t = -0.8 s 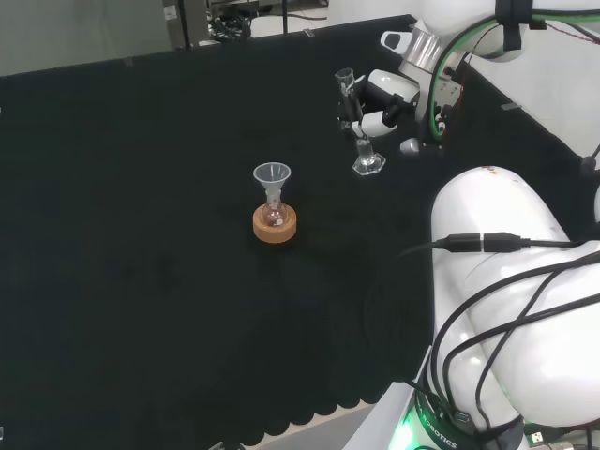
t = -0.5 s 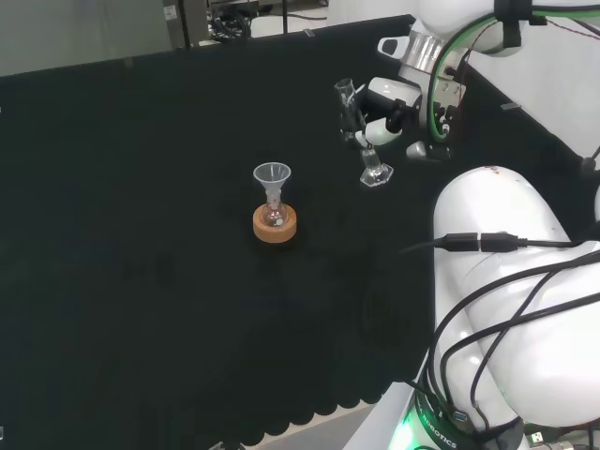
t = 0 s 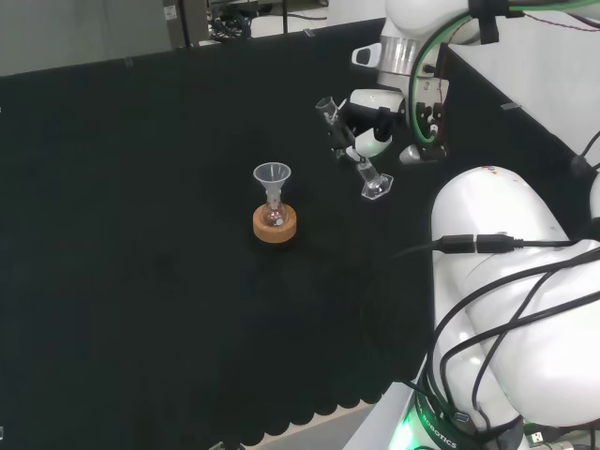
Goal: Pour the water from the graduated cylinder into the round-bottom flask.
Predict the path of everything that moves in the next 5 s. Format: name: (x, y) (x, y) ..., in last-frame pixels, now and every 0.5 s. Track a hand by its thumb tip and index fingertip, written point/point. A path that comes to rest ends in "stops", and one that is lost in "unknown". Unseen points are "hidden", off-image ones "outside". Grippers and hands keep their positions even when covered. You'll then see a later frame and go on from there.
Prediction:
clear glass graduated cylinder: (352, 147) (345, 158) (338, 168) (340, 168) (343, 166) (341, 166) (340, 166) (339, 164) (338, 163) (338, 160) (338, 157)
white and black robot hand: (340, 155)/(335, 134) (332, 167)/(326, 146) (327, 180)/(322, 160) (331, 184)/(324, 163) (334, 182)/(327, 161) (332, 181)/(326, 161) (331, 180)/(325, 161) (330, 178)/(325, 159) (330, 177)/(324, 158) (332, 174)/(325, 156) (333, 172)/(325, 154)

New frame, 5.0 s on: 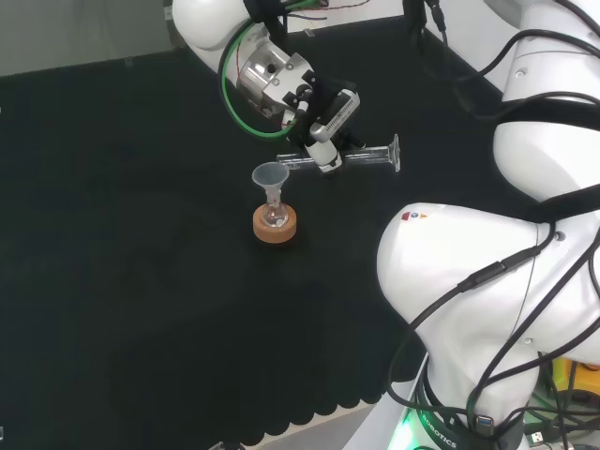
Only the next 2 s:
white and black robot hand: (333, 172)/(325, 154) (330, 171)/(323, 153) (330, 170)/(323, 152) (329, 167)/(324, 147) (337, 166)/(333, 143)

